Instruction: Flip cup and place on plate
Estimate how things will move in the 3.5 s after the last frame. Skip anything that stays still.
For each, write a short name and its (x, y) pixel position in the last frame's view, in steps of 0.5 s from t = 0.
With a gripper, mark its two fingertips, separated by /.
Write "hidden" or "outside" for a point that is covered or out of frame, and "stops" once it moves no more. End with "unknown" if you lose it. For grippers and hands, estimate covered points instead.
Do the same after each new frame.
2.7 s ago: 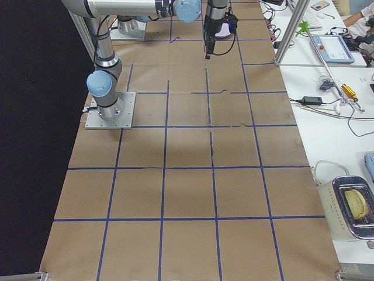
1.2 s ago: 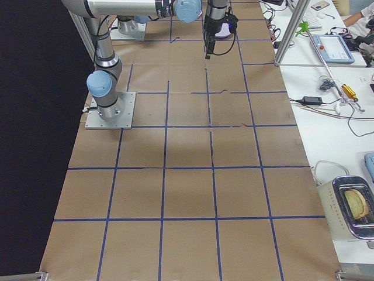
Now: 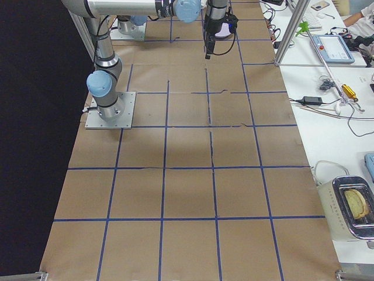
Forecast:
white cup: (203, 4) hidden hidden (223, 27) stops
right gripper: outside (217, 14)/(217, 11) (219, 20)/(219, 17) (222, 27)/(221, 23) (222, 28)/(221, 24) (222, 29)/(221, 24) outside outside

